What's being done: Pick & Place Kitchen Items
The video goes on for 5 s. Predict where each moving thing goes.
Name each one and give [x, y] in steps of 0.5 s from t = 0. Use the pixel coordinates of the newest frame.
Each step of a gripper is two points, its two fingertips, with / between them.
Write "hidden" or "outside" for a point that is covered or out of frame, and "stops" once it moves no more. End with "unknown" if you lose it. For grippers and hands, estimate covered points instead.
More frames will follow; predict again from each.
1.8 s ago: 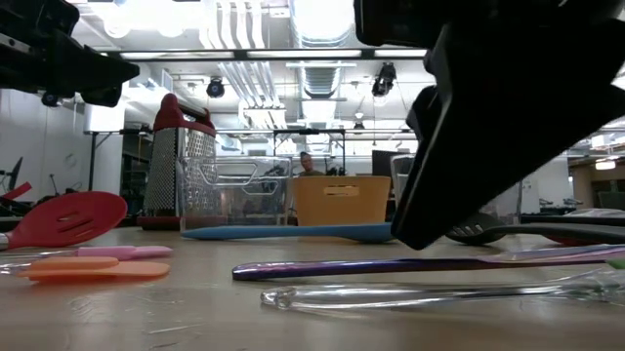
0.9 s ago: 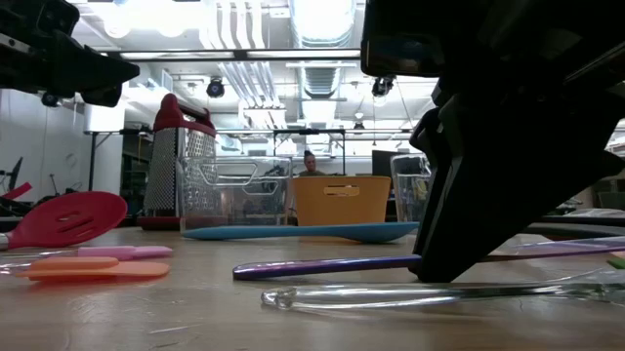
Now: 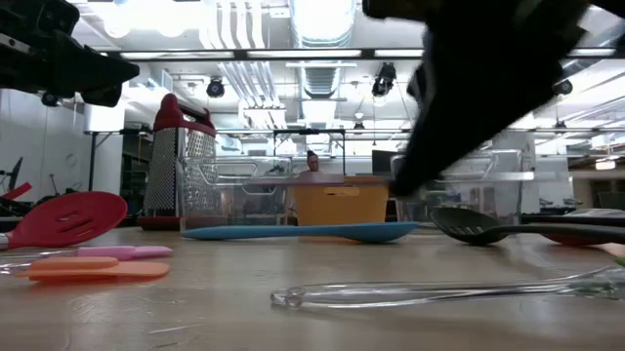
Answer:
iridescent metal knife: [390, 178] [398, 38] [425, 55] [440, 112] [445, 145] [451, 220] stops
robot's right gripper: [391, 189]/[390, 189] [365, 42]/[369, 44] [391, 48]/[395, 48] [423, 116]/[427, 115] [434, 137]/[435, 137] [423, 128]/[424, 128] [395, 90]/[395, 90] [328, 83]/[329, 83] [262, 77]/[262, 77] [212, 80]/[213, 80] [202, 70]/[202, 70]

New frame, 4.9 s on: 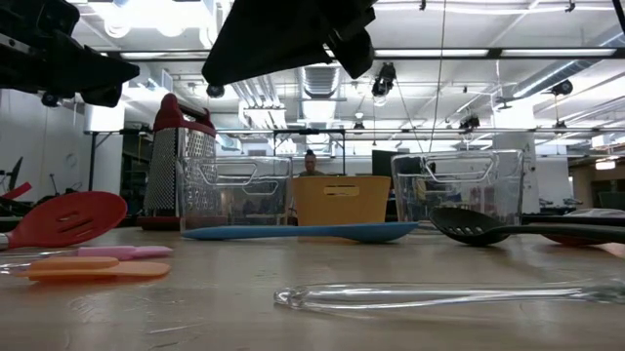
green spatula with clear handle: [542, 292] [542, 292] [542, 292] [542, 292] [542, 292] [542, 292] [542, 292] [542, 294] [539, 299] [537, 305] [533, 302]
robot's right gripper: [208, 75]/[209, 75] [184, 59]/[185, 59] [199, 70]/[199, 70] [339, 171]/[341, 175] [348, 57]/[353, 98] outside/[389, 31] [617, 22]/[538, 104] outside/[571, 239] outside/[582, 306] outside/[594, 334] [546, 321]/[538, 316]

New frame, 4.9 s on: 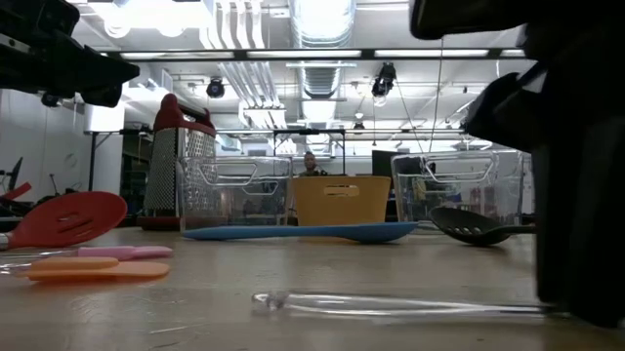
green spatula with clear handle: [535, 309] [530, 286] [532, 285] [532, 285] [530, 285] [516, 279] [457, 274] [434, 272] [434, 272] [435, 265] [430, 256]
robot's right gripper: [582, 348]/[567, 339] [465, 195]/[465, 195] [616, 163]/[598, 168] outside/[615, 244] outside [573, 305]/[571, 304] [461, 220]/[461, 220] [605, 249]/[573, 237] [610, 307]/[557, 270] [593, 337]/[566, 315] [536, 282]/[534, 281]

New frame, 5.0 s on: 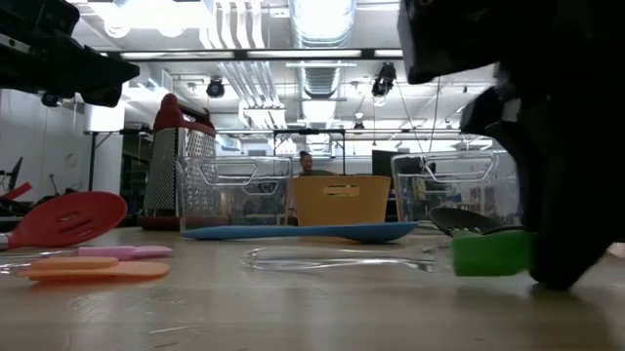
green spatula with clear handle: [430, 256] [369, 145] [337, 122] [331, 126] [330, 138] [334, 158] [330, 161] [328, 163] hidden hidden hidden
robot's right gripper: [536, 282]/[534, 281] [450, 161]/[449, 160] [381, 134]/[382, 134] [360, 134]/[361, 133] [358, 149]/[359, 149] [359, 165]/[360, 165] [352, 168]/[355, 167] [347, 168]/[356, 165] [342, 169]/[359, 163] [341, 162]/[356, 157] [338, 156]/[346, 148]

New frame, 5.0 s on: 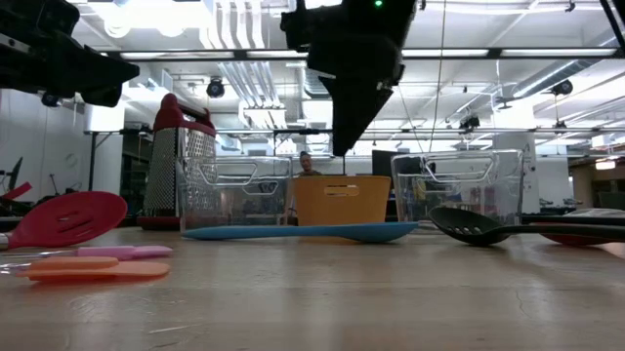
blue silicone spoon: [301, 232] [301, 232] [301, 230] [303, 227] [293, 177] [300, 89] [289, 72] [278, 118] [274, 144] [272, 154] [270, 163]
robot's right gripper: [338, 156]/[346, 148] [371, 222]/[372, 208] [379, 245]/[381, 233] [377, 241]/[378, 240] [366, 197]/[366, 197] [389, 82]/[389, 82] [307, 86]/[308, 86] [270, 111]/[271, 112] [270, 144]/[271, 145] [261, 158]/[263, 159] [264, 166]/[265, 167]

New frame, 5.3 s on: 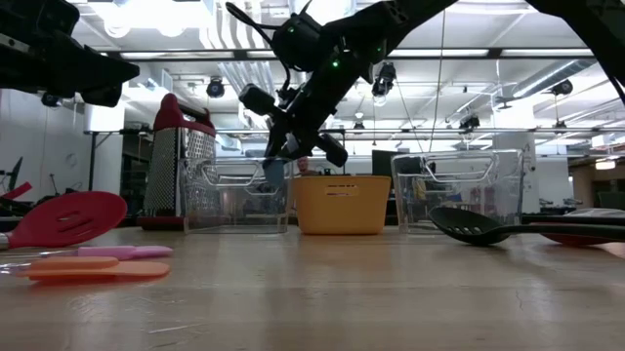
blue silicone spoon: [269, 169] [230, 192] [215, 202] stops
robot's right gripper: [264, 167]/[267, 169] [258, 165]/[265, 170] [233, 132]/[244, 140] [220, 98]/[228, 103] [226, 63]/[233, 69] [228, 75]/[241, 85] [227, 76]/[239, 84] [238, 87]/[242, 89] [314, 145]/[317, 146] [487, 184]/[496, 183] [521, 238]/[549, 227]

